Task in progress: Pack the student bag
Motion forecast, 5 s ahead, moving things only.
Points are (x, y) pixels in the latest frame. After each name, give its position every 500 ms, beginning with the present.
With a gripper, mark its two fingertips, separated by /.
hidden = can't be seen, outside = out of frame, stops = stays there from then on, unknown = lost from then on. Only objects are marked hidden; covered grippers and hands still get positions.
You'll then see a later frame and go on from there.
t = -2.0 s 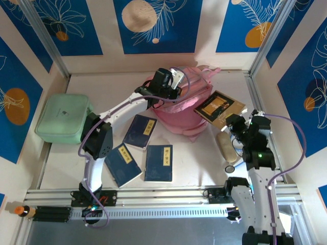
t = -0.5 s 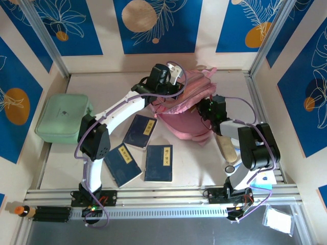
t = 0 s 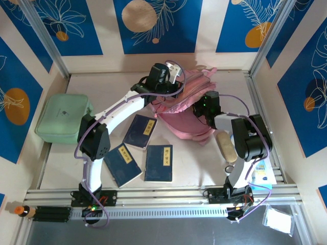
pink backpack: (185, 104) (185, 104) (198, 109) (190, 105) (188, 100) stops
brown book: hidden (186, 100) (202, 106) hidden hidden hidden hidden hidden hidden hidden hidden
blue book with yellow label: (159, 163) (159, 163) (159, 163) (159, 163) (159, 163) (159, 163) (162, 158) (167, 151) stops
robot's left gripper: (183, 86)/(183, 86) (182, 87)/(183, 87) (185, 97)/(186, 97) (186, 99)/(187, 100) (152, 103)/(166, 104) (122, 111)/(138, 109) (122, 112)/(138, 109) (133, 126)/(146, 121) (147, 142)/(159, 138) (151, 147)/(160, 144) (153, 148)/(160, 146)
robot's right gripper: (190, 96)/(192, 104) (201, 108)/(204, 118) (220, 111)/(227, 122) (216, 112)/(223, 123) (192, 117)/(203, 122) (166, 149)/(180, 146) (169, 152)/(182, 148) (172, 140)/(184, 139) (177, 140)/(183, 141) (178, 142)/(182, 143) (177, 143)/(181, 143)

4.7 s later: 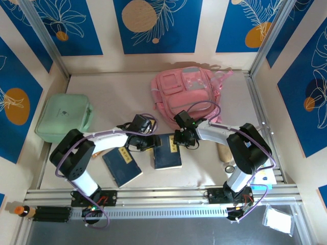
blue book with yellow label: (167, 151) (168, 151) (168, 150) (165, 148) (163, 146) (151, 128) (156, 105) (161, 96) (159, 99) (162, 102) (194, 100)
robot's left gripper: (152, 148)/(159, 145) (153, 148)/(160, 146) (156, 147)/(163, 145) (157, 141)/(162, 139) (155, 138)/(157, 137) (143, 119)/(144, 119) (144, 92)/(144, 91) (151, 93)/(151, 92) (150, 96)/(151, 95) (145, 104)/(148, 98) (150, 104)/(163, 102)
robot's right gripper: (178, 142)/(181, 143) (177, 143)/(181, 143) (178, 141)/(182, 142) (173, 142)/(177, 143) (172, 141)/(177, 143) (175, 122)/(186, 128) (173, 106)/(178, 116) (171, 106)/(172, 117) (168, 105)/(168, 110) (170, 107)/(170, 108) (199, 101)/(200, 102)

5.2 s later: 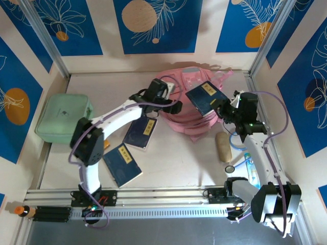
blue book with yellow label: (206, 99) (217, 109) (225, 116) (229, 118) (224, 118) (212, 116) (201, 114) (192, 105) (186, 98) (188, 100) hidden
robot's left gripper: (165, 103)/(179, 106) (183, 106)/(191, 115) (183, 107)/(189, 115) (186, 110)/(187, 111) (186, 103)/(186, 104) (185, 95)/(186, 95) (187, 94)/(187, 95) (186, 93)/(186, 93) (185, 90)/(186, 90) (185, 93)/(185, 93) (174, 103)/(183, 106)
robot's right gripper: (212, 104)/(213, 104) (222, 115)/(223, 116) (229, 119)/(229, 121) (232, 122)/(232, 124) (236, 123)/(236, 124) (222, 123)/(223, 124) (207, 116)/(207, 117) (199, 111)/(200, 112) (191, 100)/(193, 106) (204, 105)/(208, 118) (213, 111)/(220, 123)

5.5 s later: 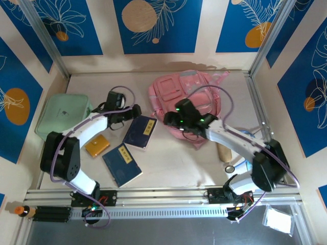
dark navy book with yellow label: (140, 132) (143, 134) (145, 135) (148, 137) (148, 137) (148, 137) (148, 137) (148, 137) (150, 135) (149, 132) (145, 128)
robot's left gripper: (125, 116)/(139, 112) (108, 117)/(123, 109) (108, 117)/(123, 110) (114, 120)/(128, 114) (128, 132)/(139, 127) (133, 138)/(140, 135) (135, 139)/(140, 137) (136, 139)/(140, 137) (137, 135)/(141, 134) (144, 134)/(146, 132) (140, 130)/(141, 129)
robot's right gripper: (168, 119)/(182, 122) (146, 131)/(160, 129) (145, 139)/(157, 134) (159, 140)/(170, 137) (157, 130)/(163, 130) (159, 134)/(163, 134) (159, 134)/(163, 134) (159, 134)/(162, 134) (160, 134)/(163, 134) (161, 133)/(163, 134) (160, 130)/(169, 130)

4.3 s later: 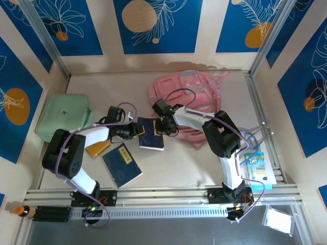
dark navy book with yellow label: (151, 134) (146, 129) (145, 118) (148, 97) (152, 91) (153, 91) (152, 93) (167, 93) (202, 96) (214, 102) (221, 109)
robot's left gripper: (142, 133)/(145, 131) (143, 133)/(144, 133) (136, 121)/(137, 120) (142, 99)/(143, 98) (148, 95)/(148, 95) (149, 95)/(149, 94) (147, 96)/(147, 95) (141, 106)/(149, 101) (165, 108)/(178, 113) (184, 114)/(192, 124) (183, 116)/(187, 120)
robot's right gripper: (161, 133)/(163, 133) (160, 133)/(164, 133) (165, 117)/(176, 119) (165, 110)/(173, 119) (162, 102)/(165, 113) (157, 99)/(158, 105) (161, 101)/(161, 103) (173, 102)/(173, 102) (207, 104)/(207, 104) (221, 115)/(222, 115) (223, 118)/(223, 119)

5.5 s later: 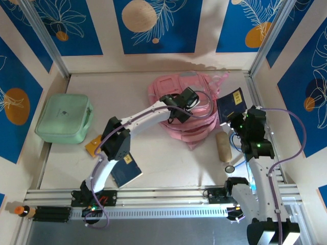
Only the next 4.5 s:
dark navy book with yellow label: (232, 107) (232, 110) (217, 112) (205, 110) (194, 108) (188, 104) (186, 102) (186, 103) hidden hidden
robot's left gripper: (182, 112)/(182, 112) (178, 100)/(178, 100) (179, 97)/(180, 97) (181, 99)/(182, 99) (182, 99)/(182, 99) (181, 98)/(181, 98) (181, 97)/(181, 97) (179, 100)/(180, 100) (163, 114)/(176, 118) (127, 137)/(145, 137)
robot's right gripper: (232, 116)/(233, 117) (233, 119)/(234, 120) (220, 119)/(221, 120) (200, 119)/(201, 120) (197, 119)/(198, 120) (191, 108)/(192, 109) (191, 106)/(194, 116) (203, 117)/(207, 128) (209, 118)/(217, 129) (187, 113)/(200, 120)

